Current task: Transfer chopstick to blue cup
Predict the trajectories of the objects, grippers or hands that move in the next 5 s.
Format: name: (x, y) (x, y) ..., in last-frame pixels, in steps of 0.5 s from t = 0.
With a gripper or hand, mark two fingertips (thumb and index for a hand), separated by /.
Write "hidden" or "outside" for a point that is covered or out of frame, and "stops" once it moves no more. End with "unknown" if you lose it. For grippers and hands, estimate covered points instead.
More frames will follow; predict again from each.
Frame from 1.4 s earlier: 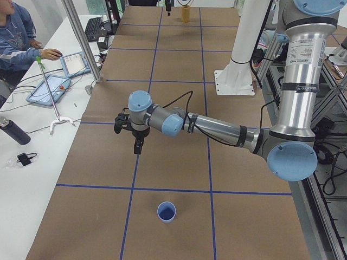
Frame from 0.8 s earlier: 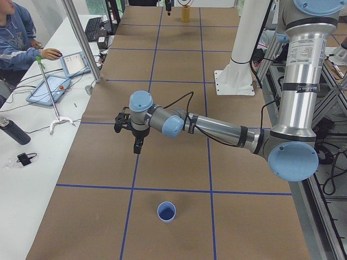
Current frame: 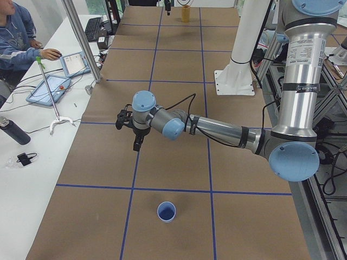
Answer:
blue cup: (166, 212) (166, 212) (166, 212) (166, 212) hidden hidden hidden hidden (166, 208) (163, 163) (160, 119)
human hand on the right: (55, 51)/(61, 54) outside outside outside outside outside outside outside (4, 70)/(5, 73) (21, 64)/(24, 67) (38, 58)/(43, 61)
human hand on the left: (40, 44)/(42, 48) (38, 42)/(41, 46) (37, 40)/(39, 44) (35, 38)/(37, 42) (35, 38)/(37, 42) (35, 38)/(37, 42) (35, 38)/(37, 42) (36, 40)/(38, 44) (37, 42)/(40, 46) (38, 43)/(40, 47) (39, 44)/(41, 48)
robot's left gripper: (138, 149)/(143, 134) (138, 149)/(144, 134) (141, 154)/(146, 138) (145, 172)/(153, 156) (147, 213)/(157, 195) (154, 227)/(163, 207) (159, 233)/(167, 213) (162, 229)/(165, 219) (162, 216)/(162, 215) (151, 171)/(151, 170) (146, 103)/(146, 102)

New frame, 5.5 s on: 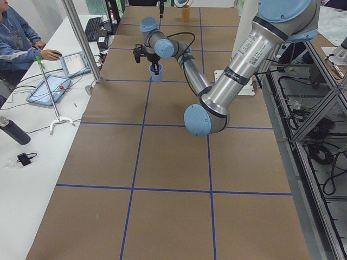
blue cup: (156, 73) (159, 73) (162, 74) (164, 74) stops
robot's left gripper: (157, 75)/(157, 75) (161, 70)/(161, 70) (164, 73)/(164, 73) (166, 75)/(166, 73) (169, 72)/(168, 63) (168, 72)/(166, 61) (167, 72)/(166, 62) (167, 72)/(166, 62) stops
robot's right gripper: (161, 19)/(161, 15) (161, 19)/(161, 15) (161, 19)/(161, 15) (161, 19)/(161, 15) (162, 15)/(163, 11) (172, 6)/(173, 2) (187, 3)/outside (192, 3)/outside (193, 3)/(193, 2) (191, 1)/(191, 0) outside

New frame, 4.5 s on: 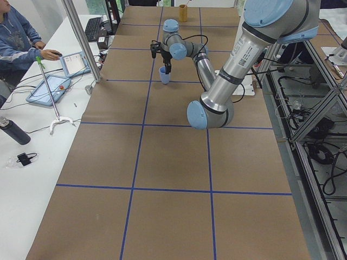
pink chopstick: hidden hidden hidden hidden hidden hidden (153, 29) (156, 36) (160, 45) (165, 54) (165, 57)
robot's left gripper: (167, 74)/(165, 64) (167, 75)/(165, 65) (167, 77)/(165, 66) (166, 75)/(164, 64) (163, 74)/(162, 63) (154, 85)/(155, 74) (148, 97)/(150, 85) (145, 106)/(148, 94) (146, 109)/(149, 97) stops
robot's right gripper: (191, 0)/outside outside outside outside outside outside (159, 16)/(159, 16) (162, 29)/(162, 29) (166, 39)/(167, 39) (168, 45)/(169, 45) (168, 47)/(169, 47)

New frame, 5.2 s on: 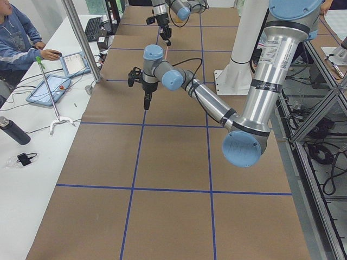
pink chopstick: (165, 58) (167, 62) (169, 66) stops
robot's left gripper: (146, 110)/(149, 97) (146, 109)/(149, 97) (144, 109)/(147, 97) (143, 113)/(146, 100) (143, 123)/(149, 109) (145, 134)/(153, 120) (146, 144)/(154, 130) (146, 147)/(154, 132) stops
robot's right gripper: (168, 47)/(169, 47) (165, 47)/(169, 44) (157, 34)/(162, 32) (150, 17)/(155, 16) (154, 13)/(156, 10) (161, 9)/(161, 5) (167, 6)/(167, 1) (171, 5)/(171, 0) stops

